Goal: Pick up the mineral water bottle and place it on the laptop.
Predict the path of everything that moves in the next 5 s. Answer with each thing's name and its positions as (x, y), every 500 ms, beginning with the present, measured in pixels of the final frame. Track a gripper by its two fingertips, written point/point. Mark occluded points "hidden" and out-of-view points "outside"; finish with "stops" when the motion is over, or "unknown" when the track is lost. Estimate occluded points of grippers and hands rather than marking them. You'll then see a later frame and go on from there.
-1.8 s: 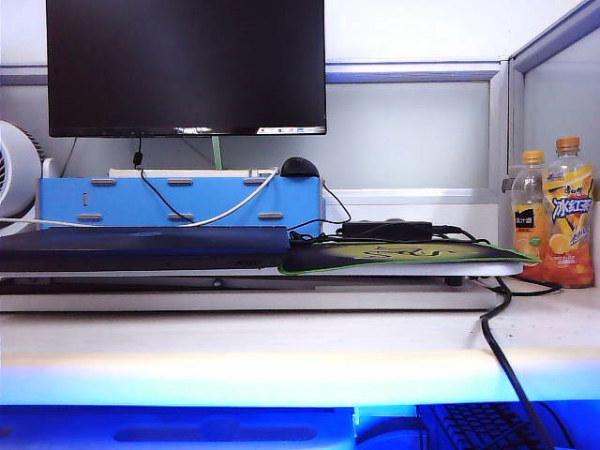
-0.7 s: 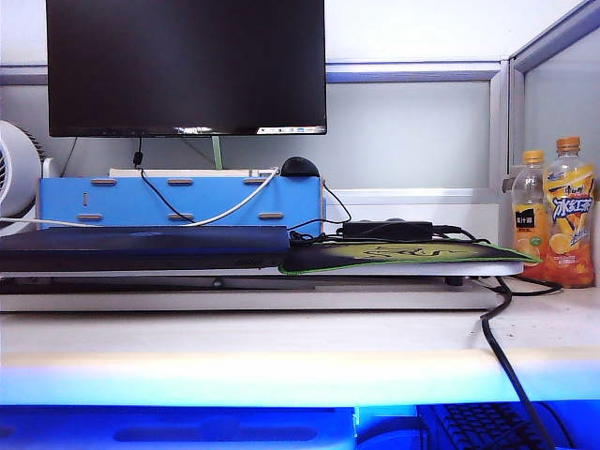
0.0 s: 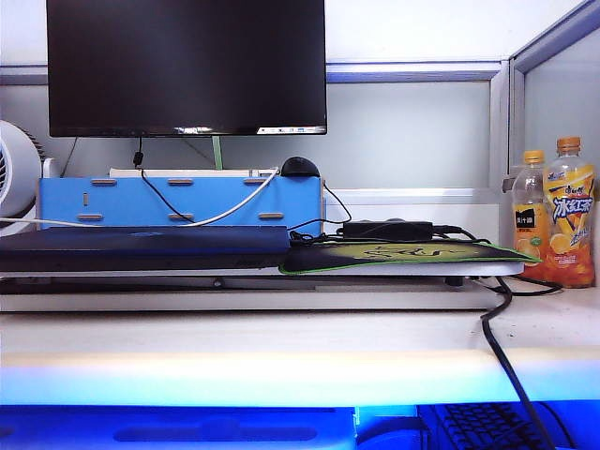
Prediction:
clear mineral water bottle: hidden hidden hidden hidden hidden hidden hidden (598, 199) (438, 86) (287, 80) (212, 125)
robot's right gripper: outside outside outside outside outside outside outside outside (443, 13)/(463, 18) (274, 57)/(292, 65) (185, 124)/(206, 125)

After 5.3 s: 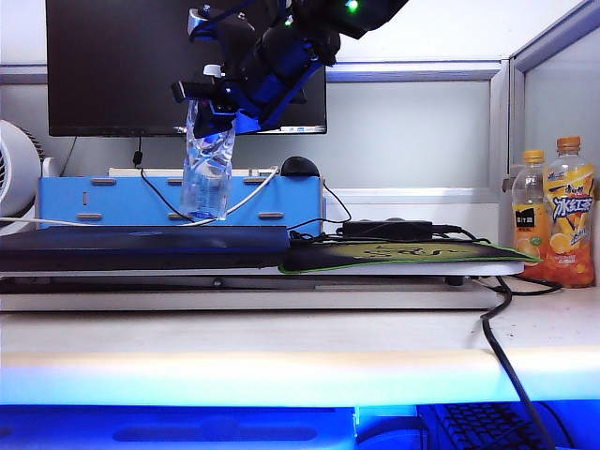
clear mineral water bottle: (209, 144) (211, 161) stops
robot's right gripper: (197, 133)/(218, 133) (201, 152)/(222, 150) (179, 133)/(235, 131) outside outside outside outside outside outside outside outside

